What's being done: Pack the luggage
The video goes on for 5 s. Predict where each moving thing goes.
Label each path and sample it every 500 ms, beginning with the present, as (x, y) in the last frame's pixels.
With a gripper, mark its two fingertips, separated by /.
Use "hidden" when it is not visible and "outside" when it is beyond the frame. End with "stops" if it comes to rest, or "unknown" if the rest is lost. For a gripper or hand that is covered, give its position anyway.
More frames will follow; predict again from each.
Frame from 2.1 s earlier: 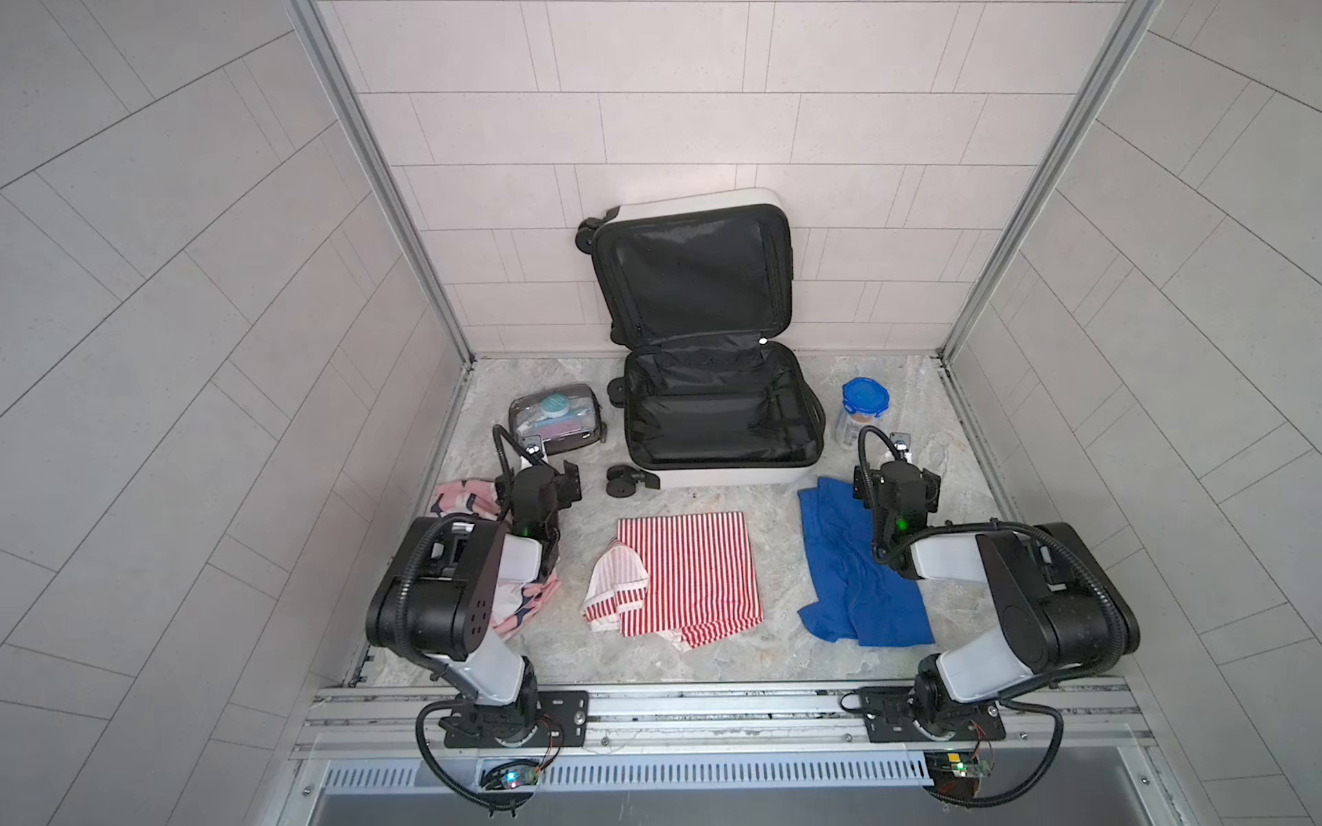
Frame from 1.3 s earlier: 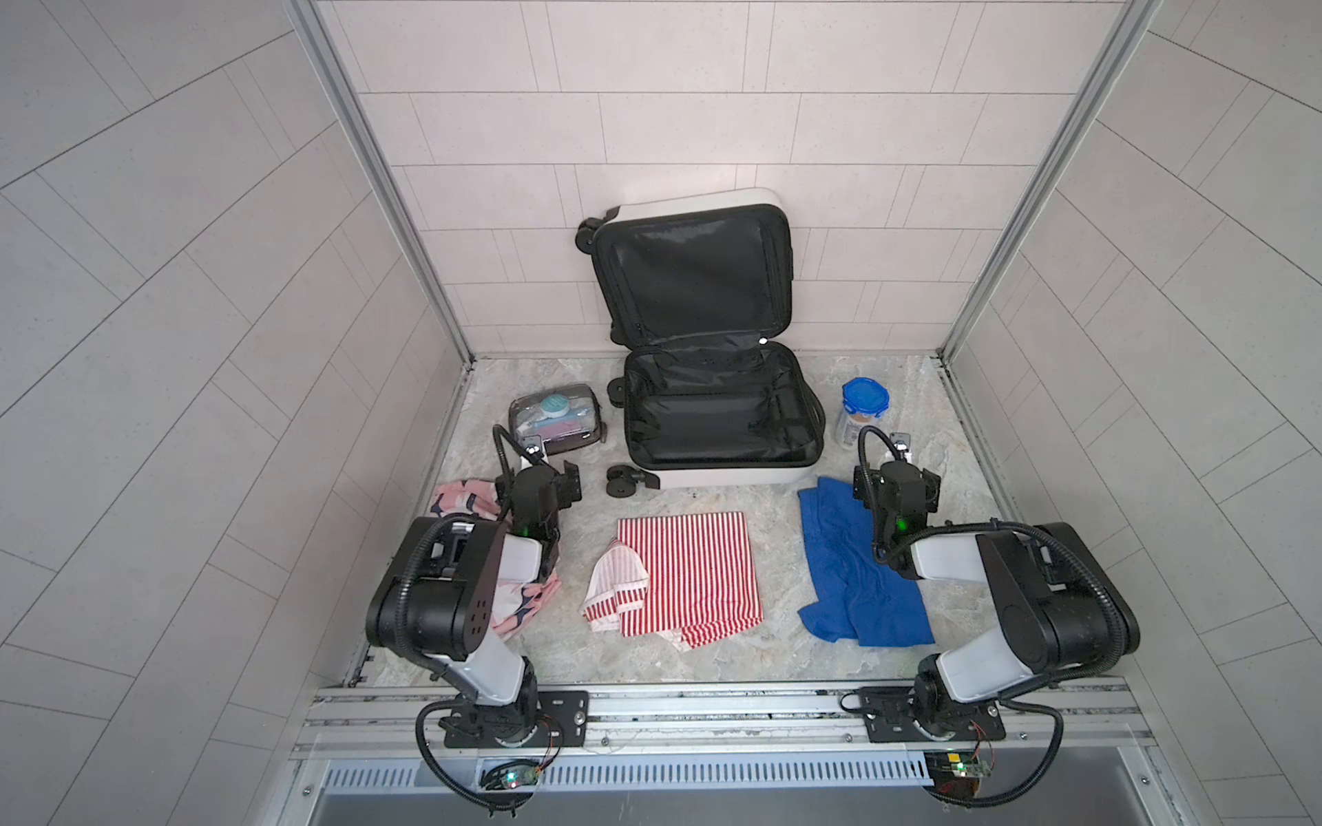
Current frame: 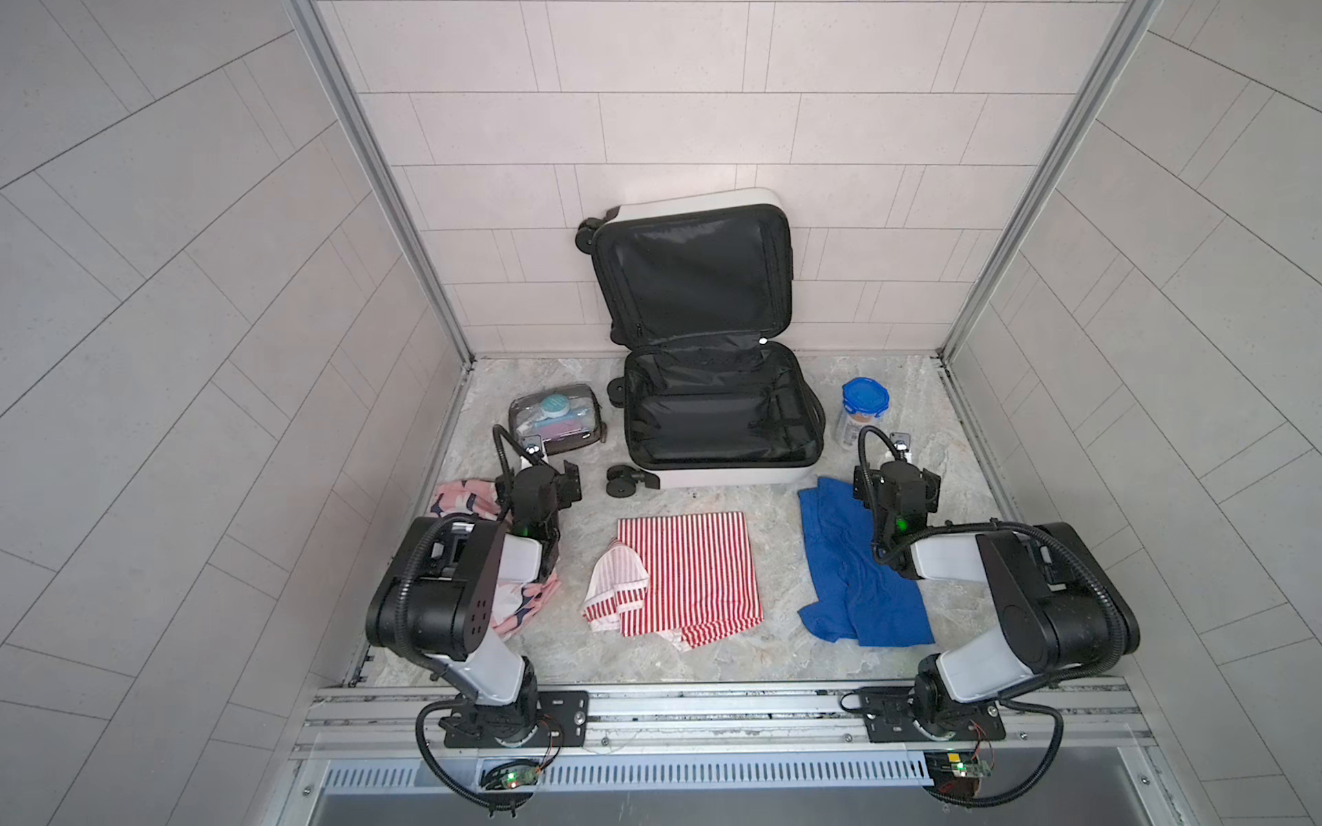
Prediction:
left gripper: (529, 475)/(572, 471) (529, 475)/(572, 471) (529, 475)/(572, 471) (518, 465)/(564, 460) (500, 416)/(529, 442) (577, 501)/(595, 532) (610, 534)/(623, 564) (623, 544)/(633, 571) (630, 550)/(636, 568) (644, 551)/(647, 559) (678, 545)/(680, 553)
right gripper: (859, 477)/(905, 479) (859, 477)/(905, 479) (859, 477)/(905, 479) (870, 471)/(915, 469) (897, 471)/(922, 445) (813, 524)/(818, 493) (759, 560)/(760, 528) (734, 577)/(736, 546) (732, 571)/(733, 551) stops

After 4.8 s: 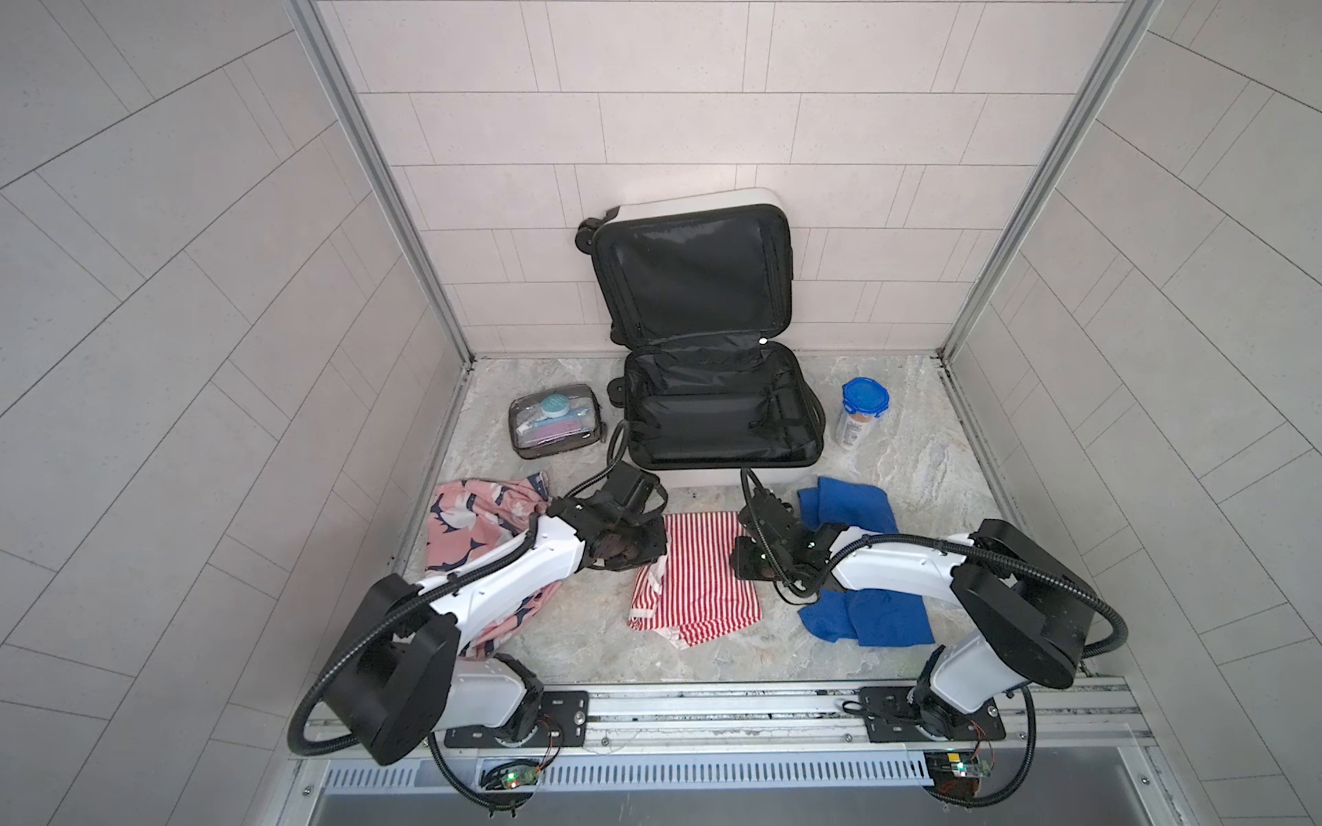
red and white striped shirt: (698, 578) (711, 580) (688, 579) (680, 578) (680, 578) (680, 578) (680, 578) (683, 573) (687, 567) (686, 506) (702, 431)
left gripper: (661, 547)/(663, 555) (704, 541)/(706, 549) (710, 519)/(714, 542) (660, 522)/(663, 552) (636, 531)/(640, 561) (622, 539)/(628, 568) (622, 543)/(626, 570) (641, 550)/(643, 561) (640, 548)/(642, 556) (650, 484)/(652, 493) (678, 411)/(678, 419)
right gripper: (733, 566)/(733, 558) (733, 566)/(733, 558) (729, 572)/(730, 547) (727, 574)/(729, 541) (727, 574)/(729, 542) (727, 574)/(729, 543) (727, 574)/(729, 543) (719, 565)/(719, 553) (720, 555)/(720, 547) (711, 499)/(711, 491) (728, 416)/(728, 408)

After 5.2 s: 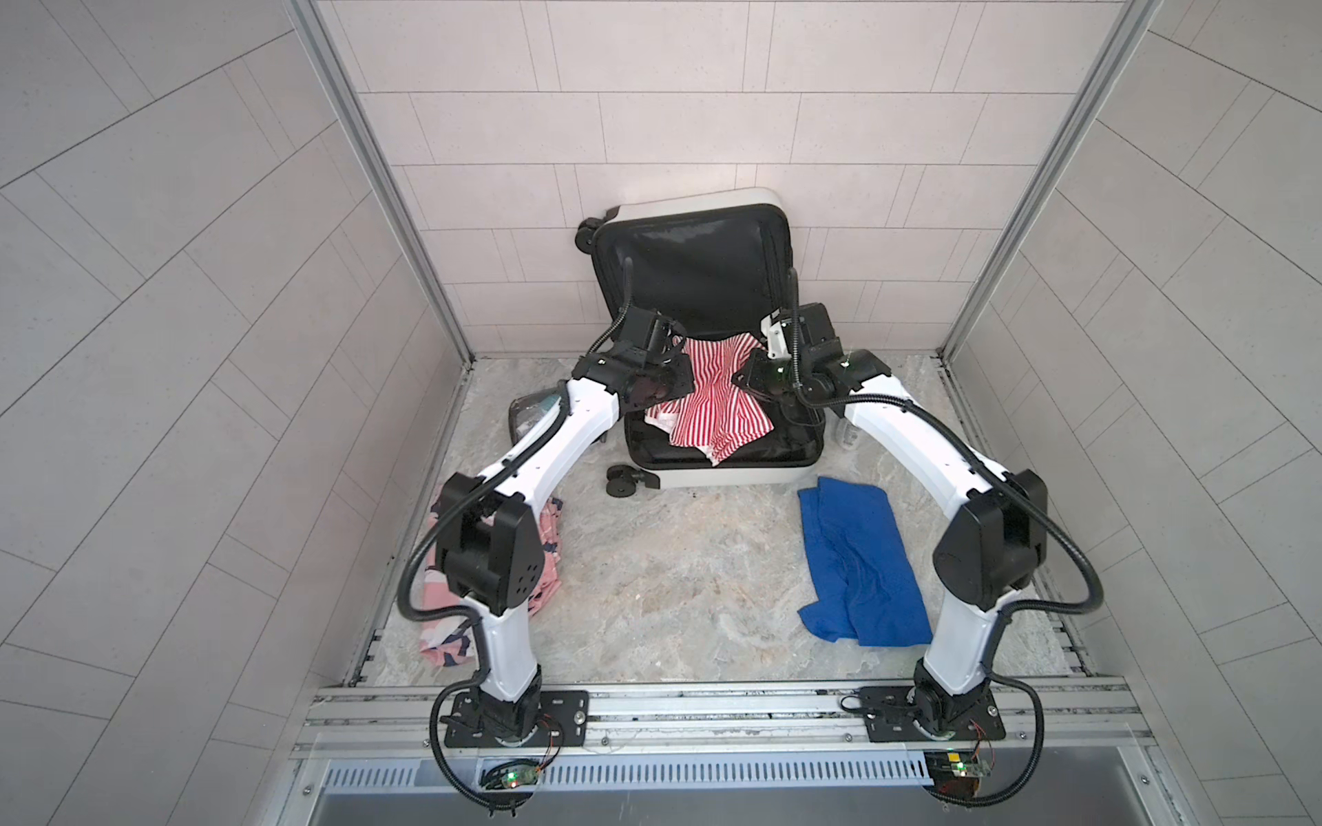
red and white striped shirt: (711, 401) (712, 411) (715, 419) (750, 411) (760, 413) (760, 413) (762, 415) (753, 412) (741, 411) stops
left gripper: (690, 382)/(690, 390) (683, 391)/(683, 399) (673, 376)/(673, 399) (661, 347)/(661, 374) (669, 360)/(669, 387) (723, 399)/(721, 425) (727, 404)/(725, 425) (710, 413)/(709, 422) (687, 411)/(685, 419) (679, 411)/(677, 419) (675, 408)/(672, 416)
right gripper: (737, 382)/(737, 374) (743, 387)/(743, 379) (746, 379)/(749, 365) (775, 363)/(775, 353) (777, 366)/(777, 355) (777, 368)/(777, 357) (776, 370)/(776, 360) (774, 370)/(774, 359) (776, 368)/(776, 358) (783, 368)/(782, 352) (789, 364)/(787, 338)

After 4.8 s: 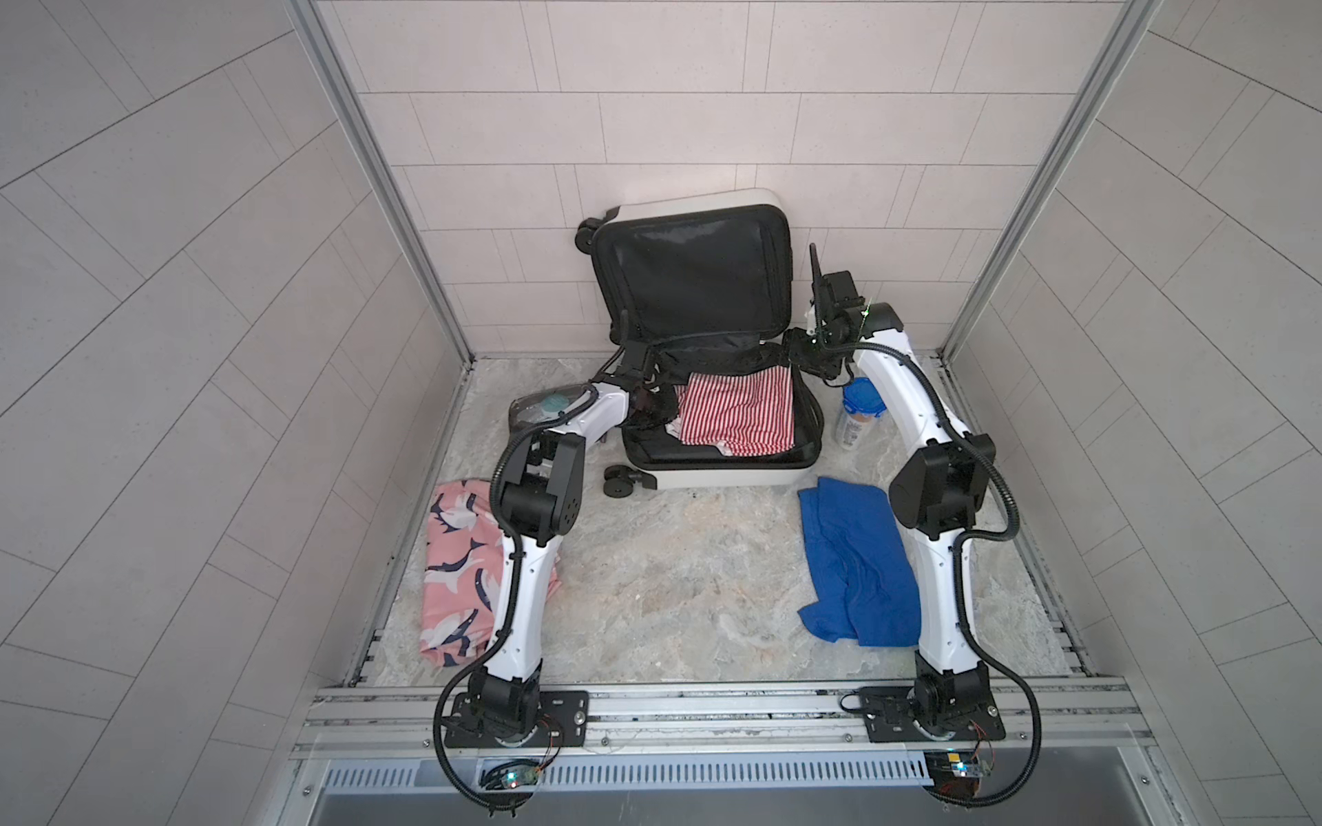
blue shirt: (859, 568) (859, 568) (859, 568) (859, 568) (859, 568) (848, 570) (784, 576) (728, 580) stops
left gripper: (678, 411)/(675, 419) (670, 404)/(668, 412) (667, 391)/(662, 412) (659, 367)/(656, 395) (665, 469)/(663, 498) (657, 499)/(656, 529) (632, 502)/(634, 532) (614, 519)/(624, 546) (645, 572)/(657, 601) (666, 599)/(672, 613) (658, 582)/(663, 598)
right gripper: (787, 366)/(785, 341) (791, 361)/(789, 333) (795, 361)/(794, 332) (818, 411)/(823, 382) (836, 526)/(840, 495) (808, 577)/(810, 557) (731, 598)/(730, 582) (702, 565)/(697, 535) (762, 539)/(759, 506) (773, 556)/(773, 533) (770, 564)/(770, 540)

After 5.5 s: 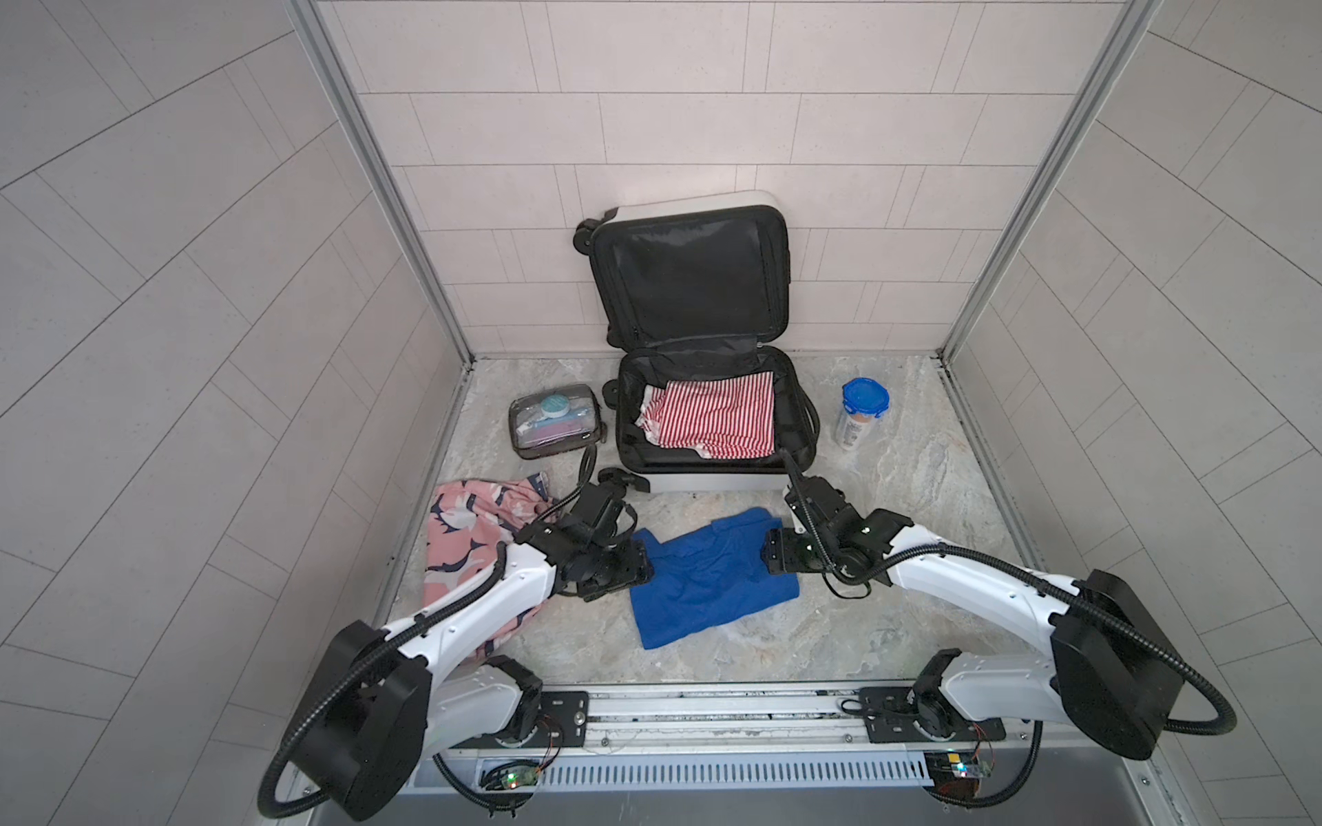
blue shirt: (713, 576) (713, 575) (713, 574) (699, 566) (699, 481) (705, 408) (708, 398) (707, 404) stops
left gripper: (644, 555)/(651, 578) (653, 558)/(660, 577) (660, 567)/(666, 578) (651, 562)/(653, 570) (660, 479)/(662, 487) (675, 397)/(675, 406) (678, 385)/(678, 394) (675, 390)/(674, 400) (673, 385)/(671, 402) (665, 365)/(663, 391) (648, 361)/(646, 388)
right gripper: (766, 568)/(766, 539) (756, 560)/(757, 540) (748, 556)/(748, 547) (739, 551)/(739, 543) (739, 472)/(739, 463) (740, 396)/(740, 388) (740, 379)/(740, 370) (740, 385)/(740, 373) (740, 389)/(740, 370) (746, 383)/(746, 357) (759, 379)/(759, 352)

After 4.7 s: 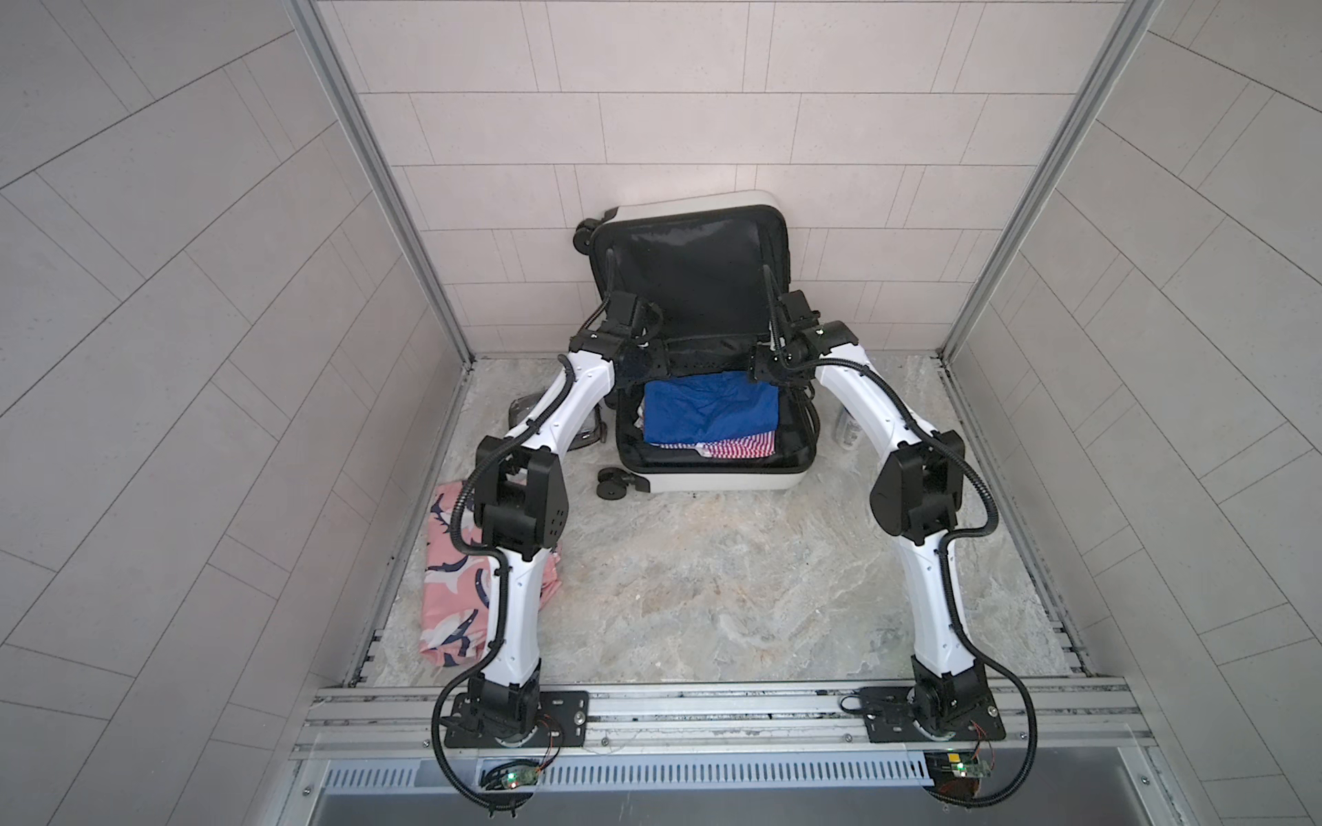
pink shark-print shorts: (488, 566) (488, 566) (488, 566) (488, 566) (494, 566) (542, 574) (607, 584) (660, 582) (684, 582) stops
left gripper: (659, 357)/(657, 384) (642, 363)/(640, 390) (582, 440)/(589, 467) (558, 518)/(572, 543) (572, 546)/(580, 559) (622, 558)/(626, 568) (685, 563)/(688, 574) (736, 559)/(733, 576) (748, 553)/(733, 586) (616, 510)/(624, 535) (614, 537)/(616, 547)
right gripper: (752, 380)/(752, 353) (762, 378)/(762, 351) (717, 452)/(715, 421) (680, 568)/(667, 535) (683, 561)/(670, 528) (696, 549)/(685, 516) (720, 535)/(712, 502) (772, 533)/(770, 501) (801, 549)/(799, 518) (744, 615)/(744, 582) (735, 607)/(735, 595)

